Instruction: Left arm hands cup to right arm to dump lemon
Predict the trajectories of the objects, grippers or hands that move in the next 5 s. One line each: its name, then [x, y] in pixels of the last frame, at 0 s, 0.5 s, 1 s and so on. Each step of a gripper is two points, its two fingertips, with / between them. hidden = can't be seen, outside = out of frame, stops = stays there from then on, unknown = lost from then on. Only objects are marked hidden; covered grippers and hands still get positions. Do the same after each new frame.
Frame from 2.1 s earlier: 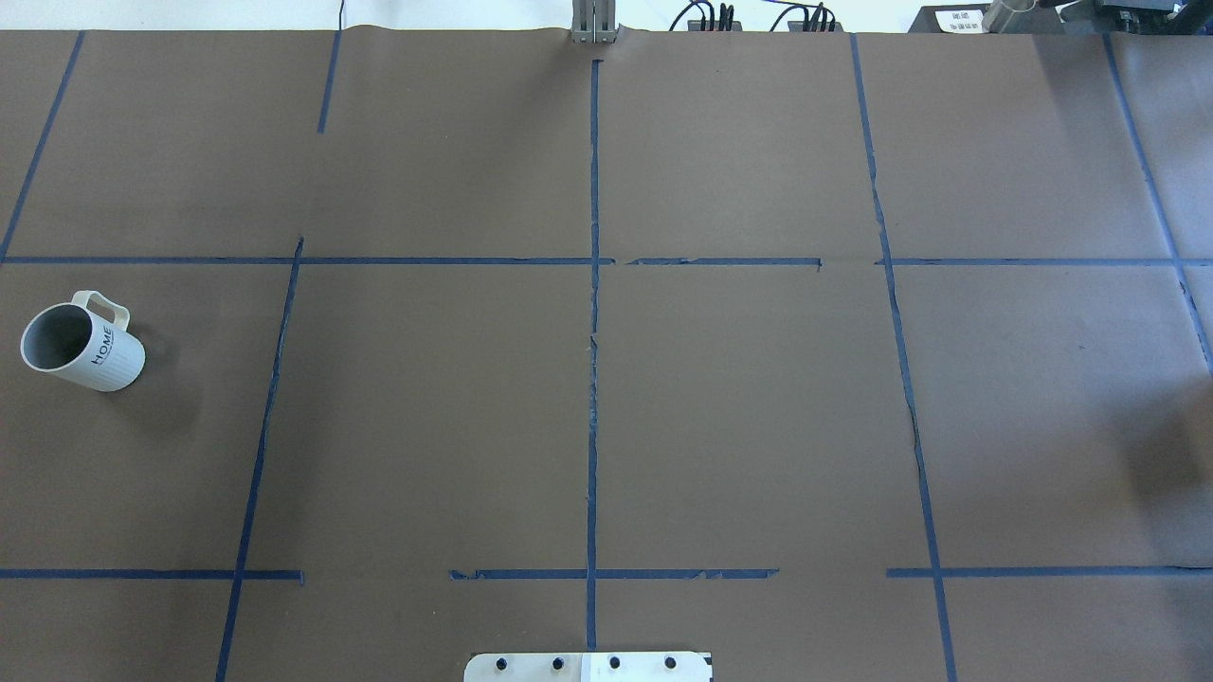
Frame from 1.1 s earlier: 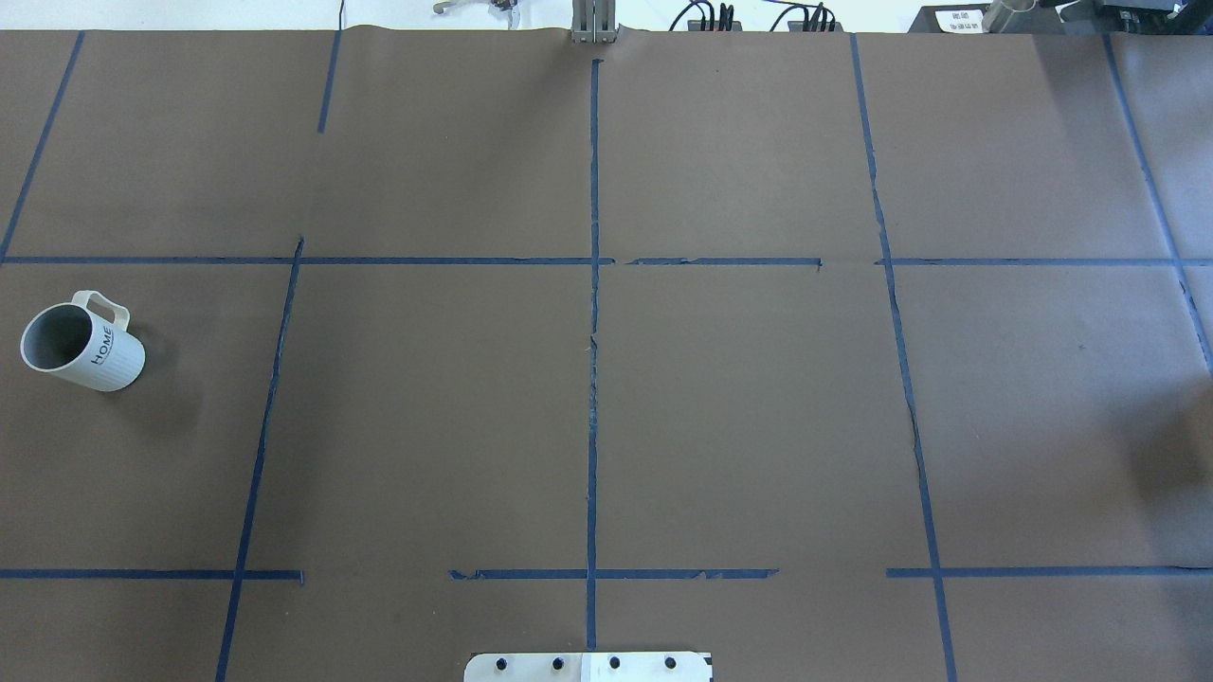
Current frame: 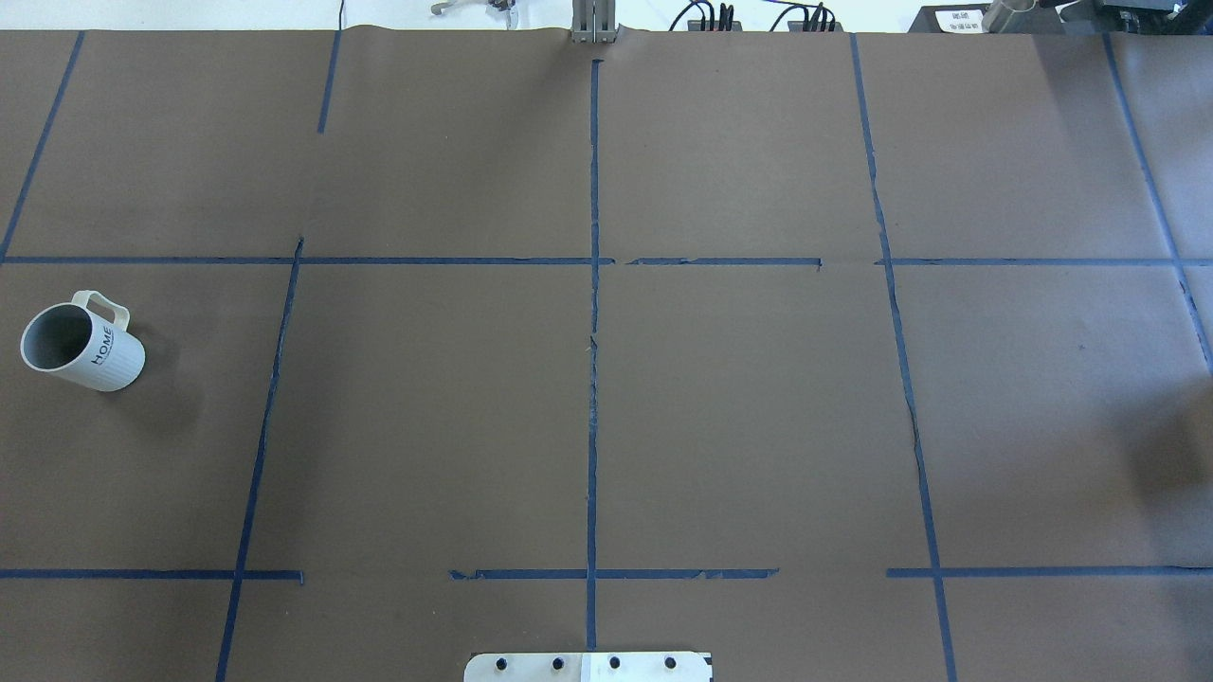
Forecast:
white mug: [85, 345] [85, 345] [85, 345] [85, 345] [85, 345] [94, 338] [145, 307] [300, 245] [437, 247] [512, 246] [562, 264]
yellow-green lemon: hidden hidden hidden hidden hidden hidden hidden hidden [481, 254] [515, 257] [562, 275]
robot's left gripper: outside outside outside/[4, 324] outside/[46, 332] [18, 346]/[80, 348] [58, 353]/[78, 354] [103, 312]/[106, 312] [257, 256]/[261, 255] [403, 261]/[406, 260] [477, 271]/[480, 269] [533, 278]/[536, 276]
robot's right gripper: outside outside outside outside outside outside [1176, 329]/outside [913, 272]/[976, 254] [739, 311]/[810, 284] [605, 355]/[684, 326] [587, 354]/[669, 322]

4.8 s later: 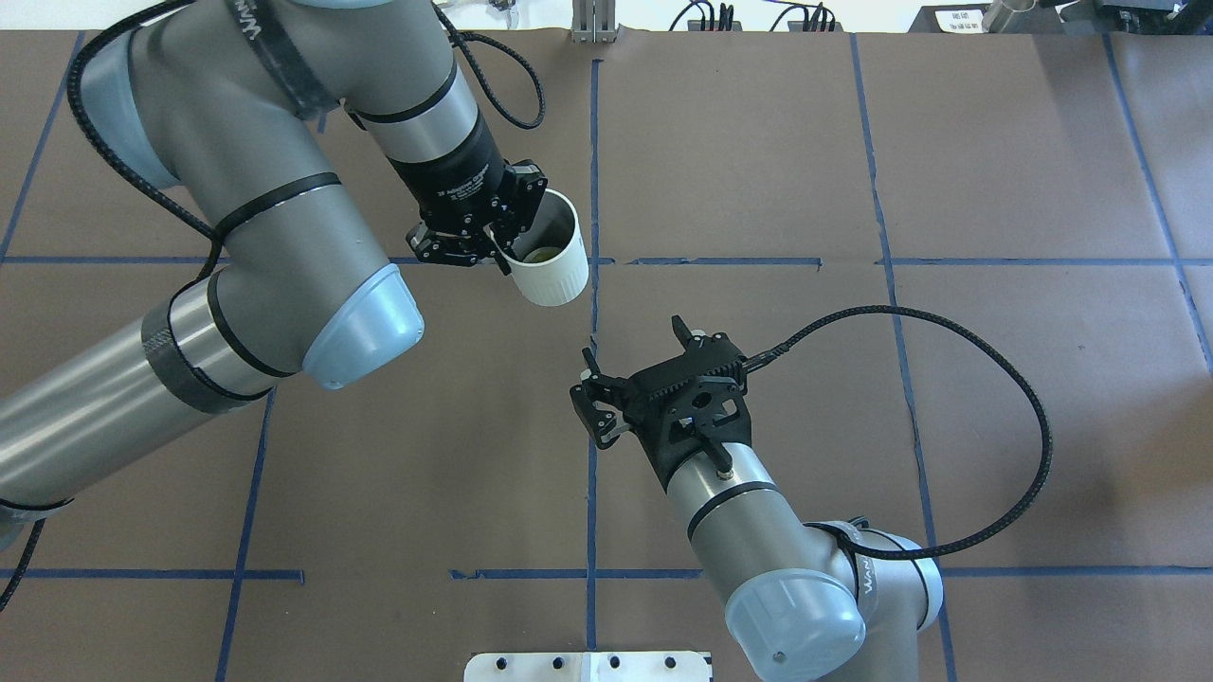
white mug: [544, 248] [583, 281] [604, 299] [606, 309] [609, 317] [612, 320] [614, 324] [628, 322] [701, 318] [893, 328] [1085, 338]
yellow-green lemon: [544, 260] [582, 292] [602, 310] [605, 320] [607, 328] [610, 331] [614, 335] [628, 334] [669, 332] hidden hidden
robot's left gripper: [510, 268]/[513, 266] [552, 298]/[555, 296] [575, 320]/[578, 318] [575, 330]/[578, 328] [576, 336]/[579, 334] [580, 340]/[583, 338] [582, 346]/[588, 343] [550, 361]/[615, 320] [515, 360]/[602, 306] [504, 357]/[590, 303] [499, 355]/[585, 301]
robot's right gripper: [591, 354]/[672, 324] [579, 352]/[661, 320] [571, 353]/[652, 322] [572, 352]/[653, 321] [574, 351]/[655, 320] [576, 352]/[655, 322] [582, 348]/[652, 320] [587, 352]/[656, 322] [662, 342]/[732, 318] [917, 346]/[972, 332] [1151, 349]/[1175, 345]

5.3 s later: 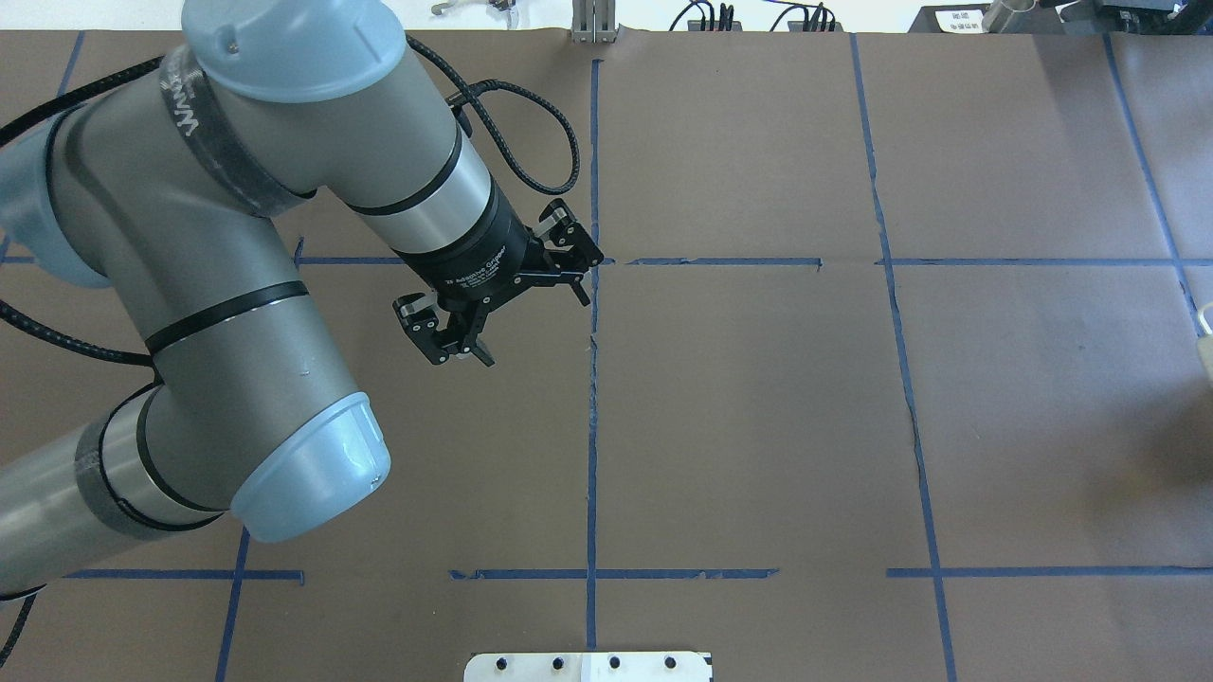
white mug: [1209, 345] hidden hidden hidden hidden hidden hidden hidden hidden hidden [1150, 275]
robot's left gripper: [495, 354]/[581, 300] [495, 355]/[581, 300] [493, 351]/[578, 297] [493, 347]/[578, 293] [491, 348]/[576, 293] [477, 341]/[560, 288] [471, 332]/[553, 280] [465, 322]/[548, 270] [458, 320]/[541, 268] stops
robot's right gripper: outside outside outside outside outside outside outside outside outside outside [1118, 240]/[1100, 280]

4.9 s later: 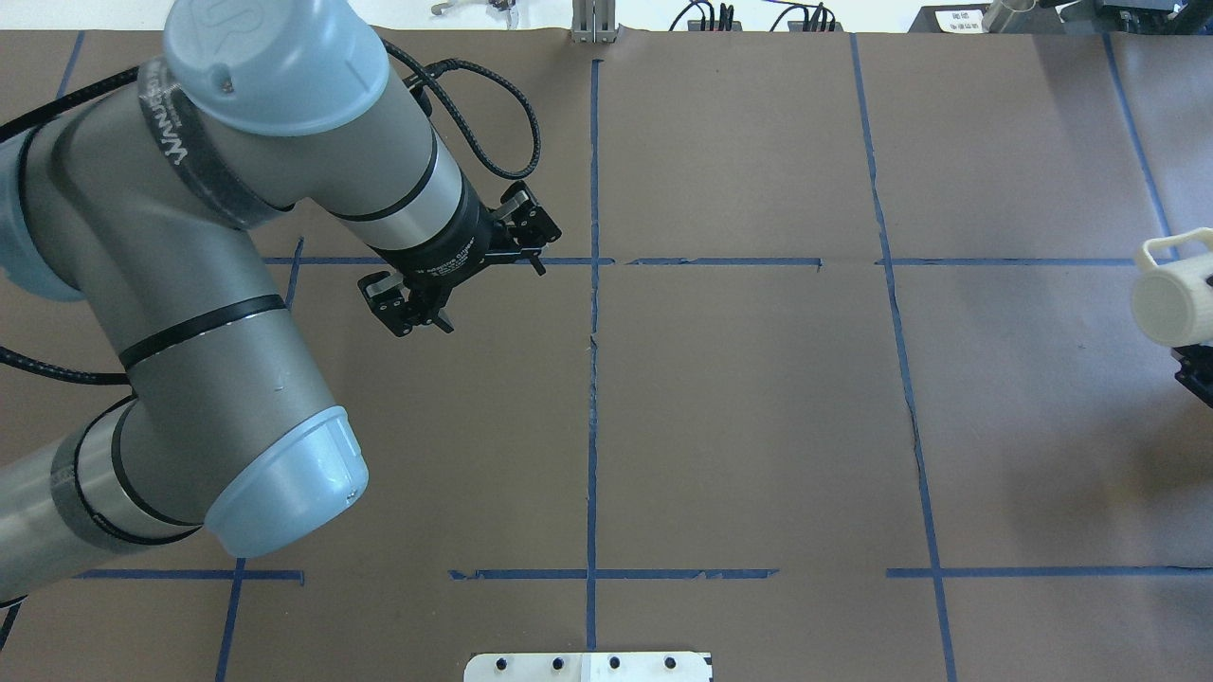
white mug: [1183, 292] [1010, 205] [865, 175] [707, 232] [654, 257] [633, 266] [633, 267] [634, 265] [637, 262] [636, 259] [548, 249]
robot's left gripper: [455, 321]/[537, 269] [457, 318]/[542, 269] [475, 294]/[564, 255] [518, 262]/[607, 227] [568, 261]/[657, 225] [575, 270]/[659, 236] [577, 275]/[648, 247] [580, 275]/[633, 254] [591, 272]/[616, 262] [604, 266]/[608, 264] [598, 235]/[602, 234]
robot's right gripper: [1154, 251]/[1124, 294] [958, 206]/[985, 231] [801, 200]/[857, 207] [653, 265]/[722, 261] [600, 285]/[669, 279] [596, 284]/[666, 275] [594, 281]/[664, 272] [596, 278]/[667, 270] [597, 278]/[668, 269] [592, 294]/[669, 285] [605, 321]/[681, 309]

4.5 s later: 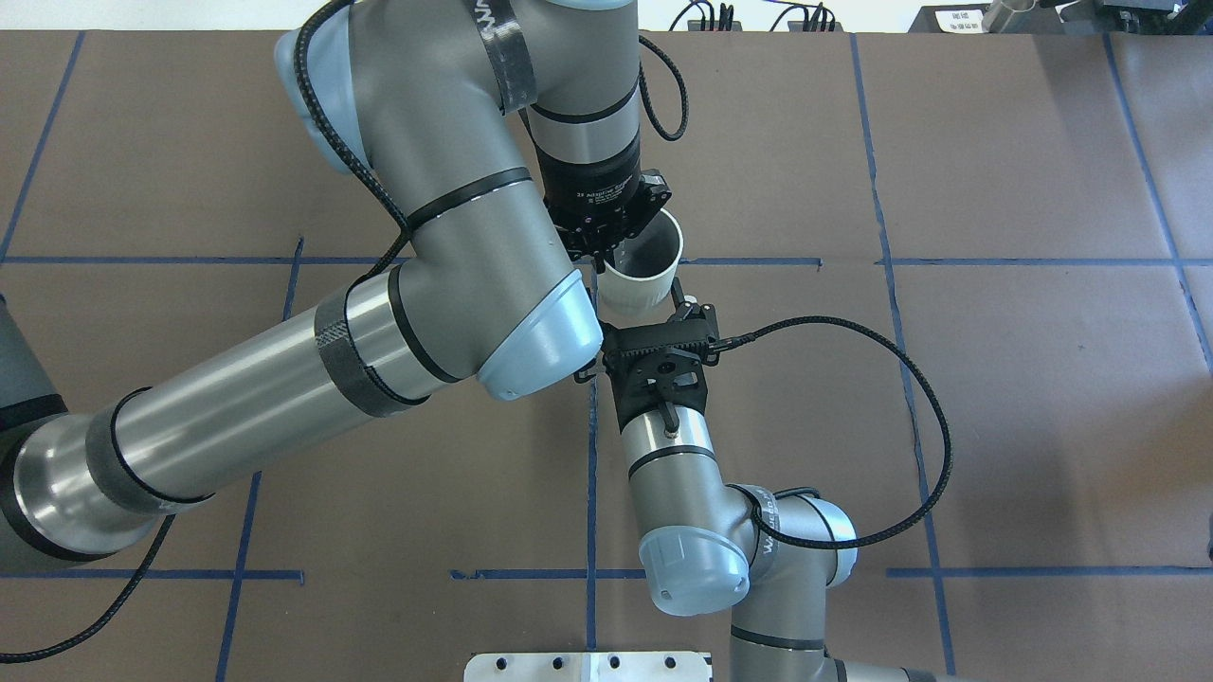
white mug: [639, 260] [551, 249] [463, 239] [362, 247] [248, 275] [134, 303] [69, 326] [82, 342] [89, 352] stops
robot's left gripper: [604, 266]/[608, 264] [600, 238]/[604, 236] [473, 220]/[477, 218] [256, 243]/[260, 243] [93, 272]/[96, 273] [29, 310]/[32, 311] [24, 323]/[27, 324] [47, 344]/[50, 344] [45, 351]/[65, 351] outside/[4, 317] outside
robot's right gripper: [592, 293]/[668, 284] [605, 321]/[681, 309] [621, 300]/[695, 286] [736, 246]/[809, 233] [923, 136]/[1000, 126] [1089, 142]/[1166, 125] [1123, 157]/[1197, 139] [1112, 164]/[1186, 145] [1107, 165]/[1180, 146] [1117, 169]/[1191, 151] outside

